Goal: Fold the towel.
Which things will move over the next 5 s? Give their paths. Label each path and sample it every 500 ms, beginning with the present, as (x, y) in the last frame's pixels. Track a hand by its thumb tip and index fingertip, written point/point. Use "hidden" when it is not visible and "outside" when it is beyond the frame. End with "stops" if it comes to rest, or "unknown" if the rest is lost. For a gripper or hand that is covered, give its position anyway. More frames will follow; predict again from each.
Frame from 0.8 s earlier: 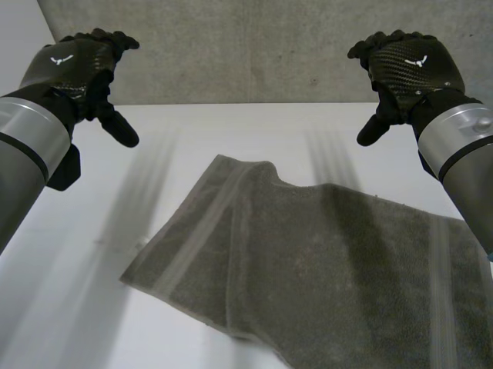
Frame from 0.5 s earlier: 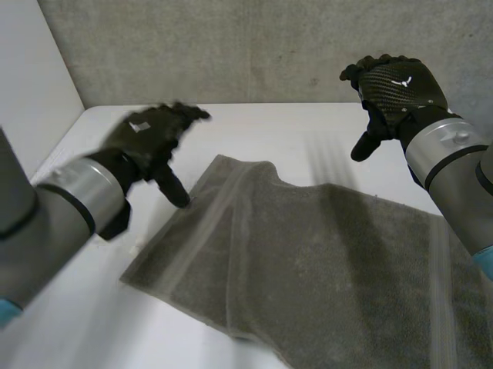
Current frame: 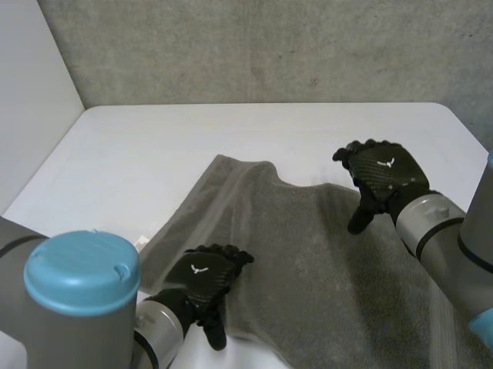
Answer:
gray towel: (329, 274) (332, 264) (335, 254) (330, 241) (301, 135) (280, 147) (281, 203) (283, 208) (282, 204) (281, 199) (287, 200)
left hand: (220, 345)/(251, 259) (238, 278)/(257, 230) (257, 211)/(263, 201) (244, 219)/(249, 207) (199, 94)/(205, 85) (173, 131)/(180, 118) (176, 200)/(183, 184) (180, 186)/(188, 169) (181, 190)/(190, 174) (181, 196)/(189, 180) (176, 214)/(185, 197)
right hand: (354, 229)/(335, 158) (329, 274)/(316, 199) (305, 318)/(297, 240) (344, 264)/(339, 228) (381, 108)/(376, 91) (358, 128)/(349, 112) (344, 223)/(329, 187) (353, 265)/(334, 208) (346, 272)/(332, 237) (359, 241)/(352, 225) (404, 215)/(398, 199)

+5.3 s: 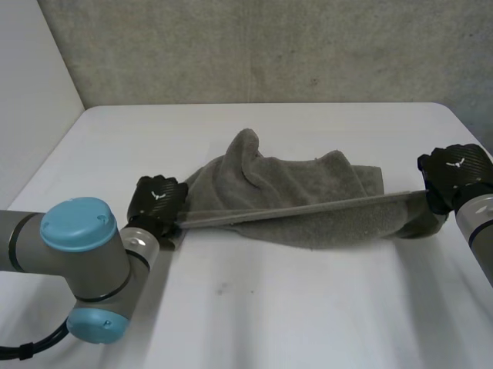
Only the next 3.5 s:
gray towel: (290, 200) (280, 209) (265, 154) (243, 4) (258, 159) (259, 182) (262, 198) (265, 223)
left hand: (173, 224)/(183, 208) (149, 232)/(162, 214) (135, 236)/(149, 218) outside (141, 181)/(151, 167) (128, 213)/(138, 196) (109, 226)/(118, 210) (85, 243)/(96, 226)
right hand: (431, 200)/(425, 184) (435, 216)/(423, 201) (437, 226)/(422, 211) outside (392, 178)/(383, 163) (402, 209)/(393, 195) (419, 221)/(411, 208) (456, 243)/(443, 230)

